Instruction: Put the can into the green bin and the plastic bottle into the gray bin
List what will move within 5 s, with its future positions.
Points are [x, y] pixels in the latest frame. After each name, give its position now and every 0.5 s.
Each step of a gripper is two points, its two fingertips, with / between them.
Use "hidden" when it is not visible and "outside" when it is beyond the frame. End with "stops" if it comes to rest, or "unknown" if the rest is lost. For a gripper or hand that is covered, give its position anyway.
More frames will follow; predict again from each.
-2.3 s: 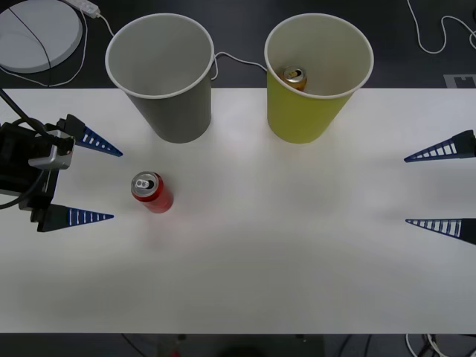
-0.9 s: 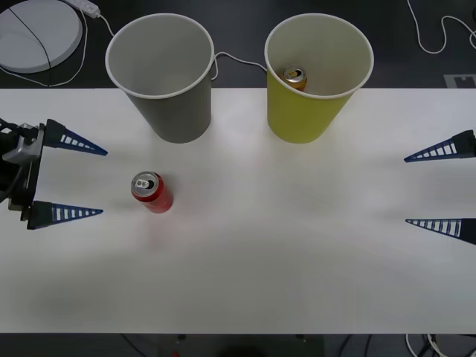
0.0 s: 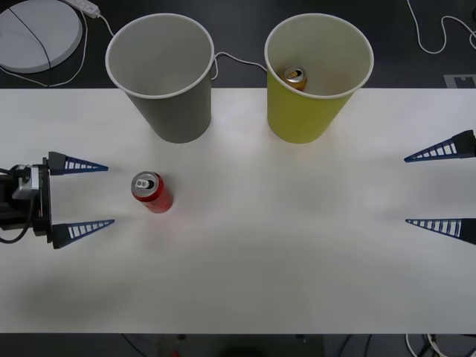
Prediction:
red soda can: [152, 193] [152, 193] [152, 193] [152, 193] [152, 192] [153, 189] [154, 186] [141, 185] [119, 185] [103, 173] [98, 153]
robot's left gripper: [114, 221]/[109, 173] [128, 223]/[119, 177] [143, 220]/[132, 177] [160, 215]/[145, 174] [174, 210]/[159, 171] [176, 200]/[166, 176] [172, 190]/[169, 181] [159, 189]/[155, 180] [133, 192]/[130, 182] [119, 183]/[116, 172] [112, 162]/[108, 151]

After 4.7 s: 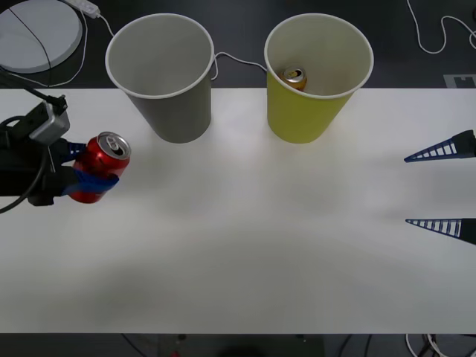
red soda can: [99, 167] [100, 145] [135, 108] [204, 60] [288, 25] [335, 5] [344, 1] [326, 61] [313, 99] [311, 104] [311, 106]
robot's left gripper: [116, 176]/[113, 165] [116, 156]/[113, 145] [150, 123]/[147, 112] [215, 77]/[210, 67] [298, 34]/[291, 25] [344, 14]/[336, 6] [355, 8]/outside [370, 15]/outside [355, 25]/outside [286, 37]/[259, 1] [214, 67]/[202, 22]

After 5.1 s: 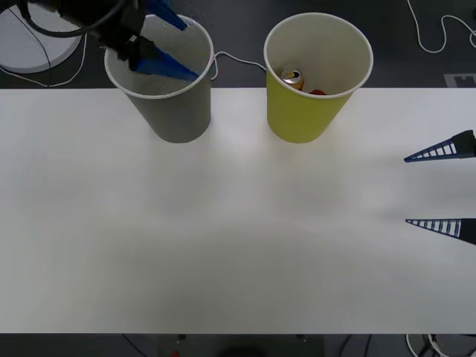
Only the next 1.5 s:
robot's left gripper: [195, 76]/[186, 29] [131, 113]/[127, 63] [93, 161]/[97, 106] [78, 202]/[88, 143]

